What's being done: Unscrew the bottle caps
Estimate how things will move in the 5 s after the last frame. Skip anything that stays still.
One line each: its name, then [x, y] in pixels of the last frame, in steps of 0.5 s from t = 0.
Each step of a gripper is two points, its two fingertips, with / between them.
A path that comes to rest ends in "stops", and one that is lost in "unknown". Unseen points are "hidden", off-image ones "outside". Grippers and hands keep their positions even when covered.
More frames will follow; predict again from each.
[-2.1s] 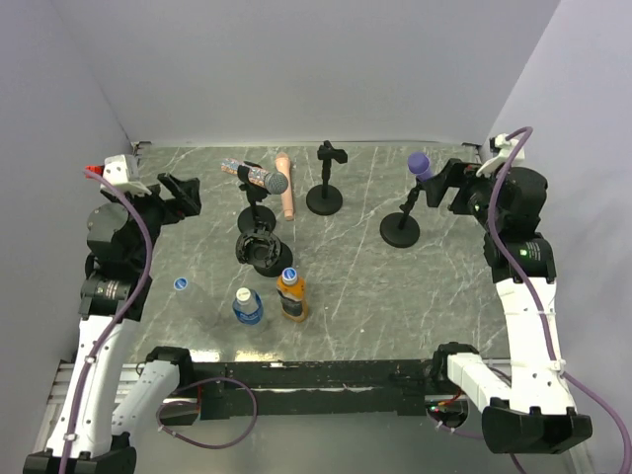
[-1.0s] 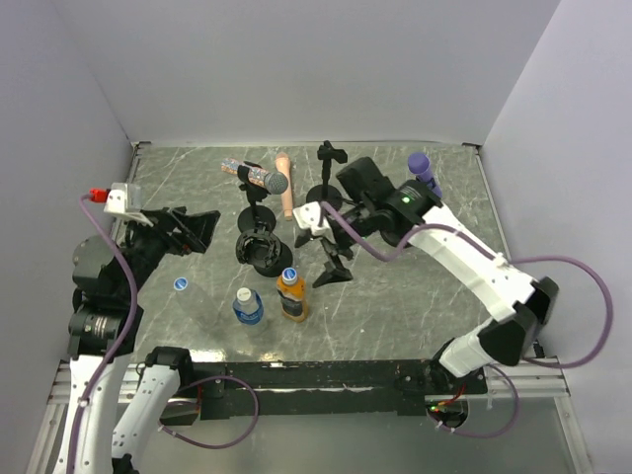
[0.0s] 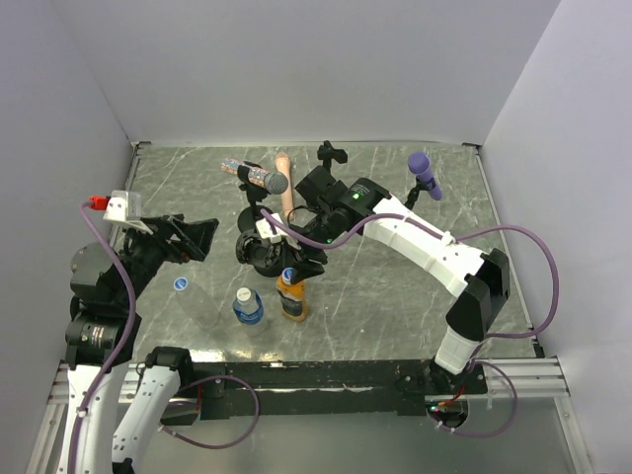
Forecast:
orange juice bottle: [292, 297] [293, 298] [300, 290] [329, 243] [329, 247] [320, 254] [309, 265] stops
blue and white bottle cap: [289, 276] [291, 273] [303, 260] [353, 215] [357, 212] [355, 223] [351, 240] [356, 237] [355, 234] [355, 235] [355, 241]
robot's left gripper: [183, 215]/[215, 219] [185, 217]/[217, 221] [224, 219]/[246, 238] [316, 234]/[332, 268] [328, 233]/[345, 250] [326, 254]/[330, 263] [318, 258]/[321, 267] [320, 254]/[325, 262] [319, 252]/[324, 260] [320, 251]/[325, 259] [320, 258]/[323, 268]
robot's right gripper: [292, 284]/[285, 268] [290, 282]/[285, 271] [306, 256]/[304, 246] [354, 214]/[357, 206] [358, 210]/[362, 206] [357, 238]/[356, 227] [355, 255]/[356, 220] [351, 231]/[362, 222] [353, 233]/[357, 229] [350, 234]/[354, 230] [353, 251]/[353, 240]

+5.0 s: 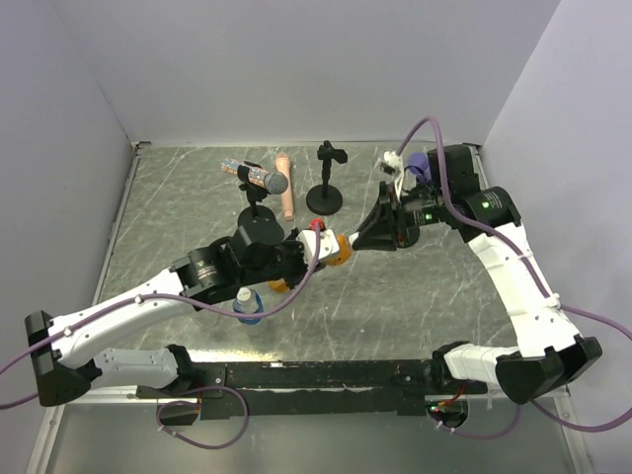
orange juice bottle: [310, 265] [308, 269] [306, 270] [307, 269] [305, 271] [301, 274] [303, 266] [304, 263] [304, 262] [306, 272] [308, 273]
blue and white bottle cap: [355, 240] [353, 250] [352, 249] [352, 246] [350, 251] [347, 256] [349, 245] [348, 241] [348, 237] [350, 255] [352, 256]
robot's left gripper: [320, 255]/[324, 264] [320, 264]/[322, 274] [318, 263]/[320, 273] [320, 262]/[323, 272] [321, 263]/[323, 272] [312, 269]/[313, 279] [315, 258]/[317, 268] [318, 255]/[321, 264] [316, 253]/[320, 263] [320, 264]/[321, 274] [319, 274]/[320, 284]
robot's right gripper: [353, 245]/[353, 237] [354, 273]/[348, 237] [358, 244]/[363, 226] [347, 249]/[352, 236] [349, 251]/[350, 243] [345, 266]/[340, 252] [352, 269]/[353, 229] [341, 243]/[347, 228] [346, 239]/[349, 232] [346, 255]/[342, 241] [351, 271]/[346, 257]

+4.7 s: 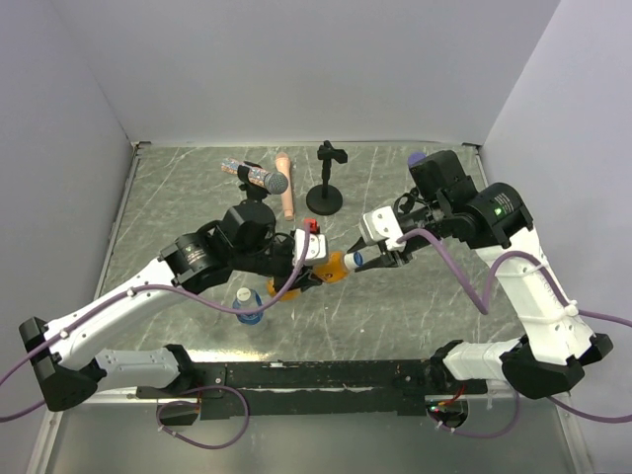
blue and white bottle cap: [353, 261] [351, 252] [351, 243] [351, 241] [352, 244] [352, 248] [352, 244] [355, 254] [356, 250] stops
robot's left gripper: [321, 273]/[322, 283] [318, 270]/[319, 279] [320, 263]/[323, 272] [321, 260]/[324, 269] [319, 265]/[321, 275] [320, 261]/[322, 271] [322, 260]/[324, 270] [320, 265]/[322, 275] [323, 262]/[325, 271] stops
robot's right gripper: [353, 268]/[347, 254] [353, 280]/[347, 245] [349, 245]/[359, 228] [349, 242]/[353, 235] [354, 262]/[350, 247] [356, 262]/[362, 225] [349, 244]/[353, 237] [354, 260]/[350, 246] [361, 277]/[363, 236] [349, 251]/[356, 235] [354, 249]/[357, 242]

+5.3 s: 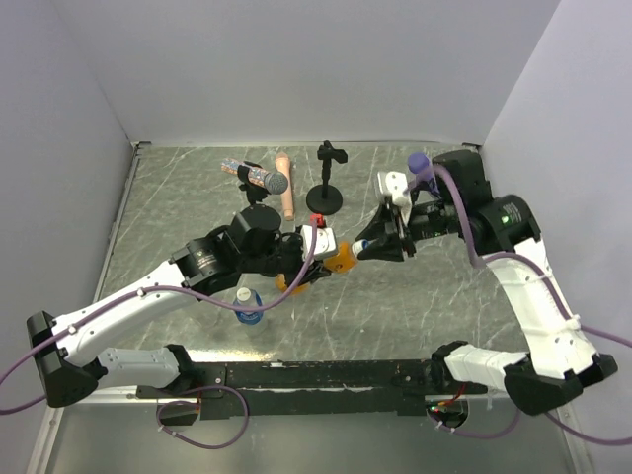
orange juice bottle: [317, 268] [318, 267] [319, 266] [319, 264] [324, 262] [320, 270] [321, 263] [328, 262] [335, 264] [342, 271] [352, 273]
blue and white bottle cap: [360, 249] [364, 250] [364, 248] [364, 246] [373, 245] [383, 246] [406, 257] hidden [424, 290] stops
robot's left gripper: [328, 262]/[330, 272] [328, 261]/[330, 271] [330, 261]/[332, 271] [331, 260]/[333, 270] [338, 256]/[339, 266] [330, 267]/[331, 276] [329, 252]/[332, 263] [334, 253]/[337, 264] [343, 257]/[345, 267] [353, 266]/[355, 276] [357, 273]/[358, 282]
robot's right gripper: [357, 254]/[355, 241] [368, 283]/[360, 235] [355, 262]/[365, 233] [359, 250]/[363, 241] [369, 252]/[369, 238] [378, 251]/[376, 236] [417, 285]/[423, 277] [422, 291]/[430, 285] [414, 272]/[429, 245] [373, 289]/[368, 246] [361, 276]/[357, 252]

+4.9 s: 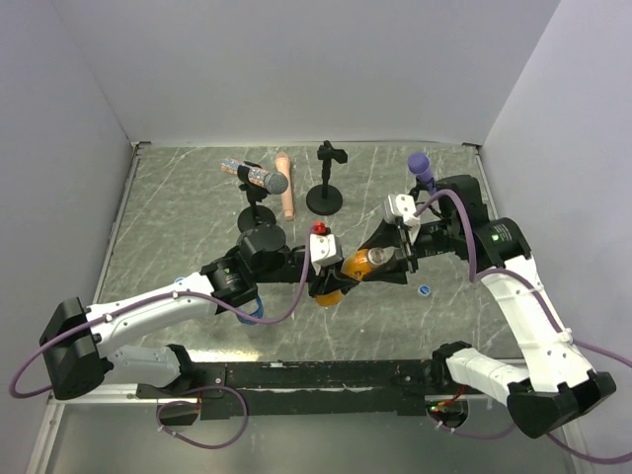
orange juice bottle: [349, 276] [367, 258] [445, 232] [456, 225] stops
robot's left gripper: [357, 272]/[359, 282] [341, 242]/[352, 279] [290, 217]/[312, 258] [271, 230]/[295, 269] [272, 230]/[296, 269] [275, 231]/[298, 270] [272, 223]/[299, 256] [240, 209]/[275, 226] [197, 178]/[231, 178] [187, 183]/[221, 184] [171, 196]/[207, 194]
robot's right gripper: [361, 276]/[358, 252] [375, 259]/[378, 237] [444, 229]/[461, 217] [455, 214]/[472, 208] [455, 211]/[473, 206] [452, 211]/[479, 203] [469, 177]/[502, 162] [382, 235]/[392, 194] [326, 278]/[318, 237] [292, 289]/[281, 250] [262, 299]/[250, 261]

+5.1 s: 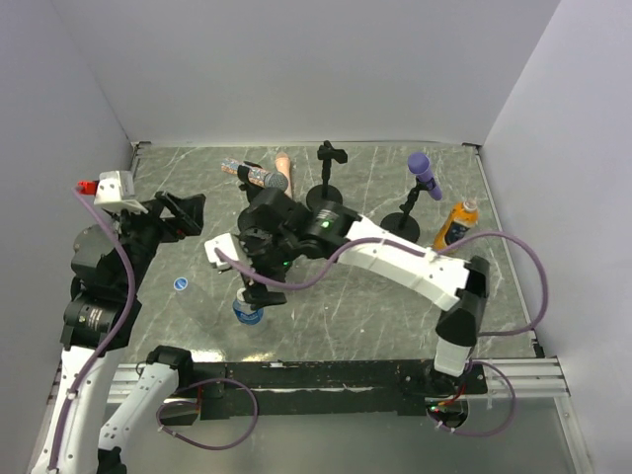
blue-labelled water bottle with white cap: [248, 308] [248, 308] [248, 308] [250, 308] [295, 296] [309, 282] [323, 268] [338, 254] [337, 266] stops
robot's left gripper: [165, 198]/[202, 194] [160, 205]/[197, 200] [155, 209]/[192, 203] [154, 213]/[192, 207] [198, 215]/[230, 225] [305, 246]/[320, 284] [326, 248]/[347, 282] [334, 257]/[342, 269] [331, 268]/[339, 284] stops
robot's right gripper: [252, 307]/[240, 270] [246, 313]/[235, 281] [247, 313]/[237, 285] [244, 305]/[241, 295] [296, 291]/[292, 277] [346, 247]/[349, 235] [357, 240]/[360, 230] [356, 242]/[359, 232] [358, 244]/[366, 218] [361, 245]/[366, 231] [358, 247]/[360, 238]

